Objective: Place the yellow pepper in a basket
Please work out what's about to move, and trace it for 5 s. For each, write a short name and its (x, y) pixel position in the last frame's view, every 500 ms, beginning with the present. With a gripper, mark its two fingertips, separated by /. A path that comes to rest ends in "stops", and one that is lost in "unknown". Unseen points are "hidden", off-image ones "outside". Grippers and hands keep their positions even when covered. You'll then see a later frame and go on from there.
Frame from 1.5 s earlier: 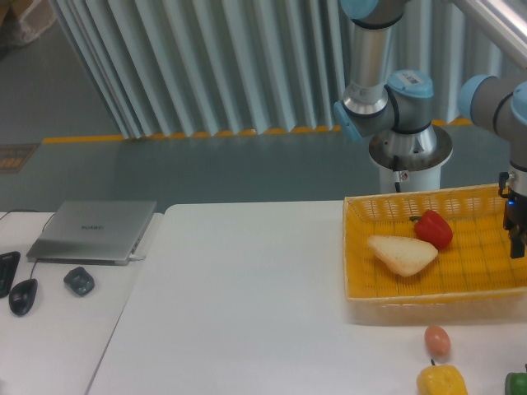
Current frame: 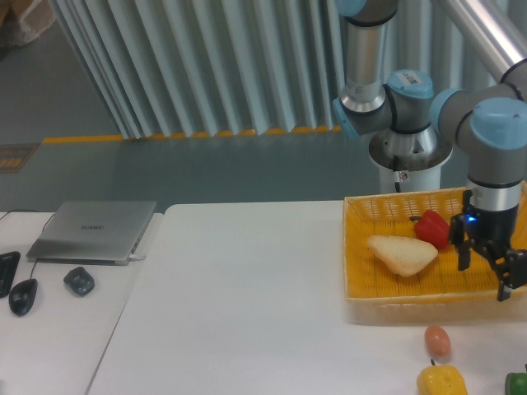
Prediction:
gripper: (499, 298)/(462, 269) (477, 300)/(432, 279) (466, 302)/(413, 293) (466, 327)/(410, 330) (466, 347)/(411, 350) (458, 358)/(405, 361) (471, 373)/(419, 377) (473, 376)/(420, 383) (469, 380)/(417, 386) (467, 381)/(417, 387) (461, 384)/(423, 388)

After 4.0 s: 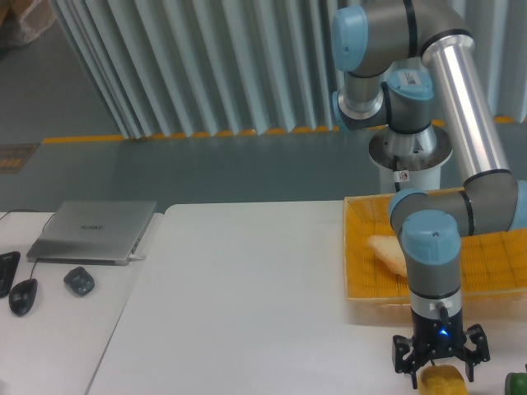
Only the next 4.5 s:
yellow bell pepper: (442, 384) (442, 383) (442, 382) (436, 365) (425, 319) (420, 282) (427, 253) (456, 246) (473, 255) (488, 263)
gripper: (469, 380)/(417, 386) (467, 381)/(417, 387) (461, 384)/(423, 388) (458, 369)/(418, 372) (441, 309)/(404, 302) (422, 275)/(394, 258) (442, 259)/(423, 236) (474, 253)/(463, 227) (473, 258)/(457, 221) (465, 277)/(444, 244)

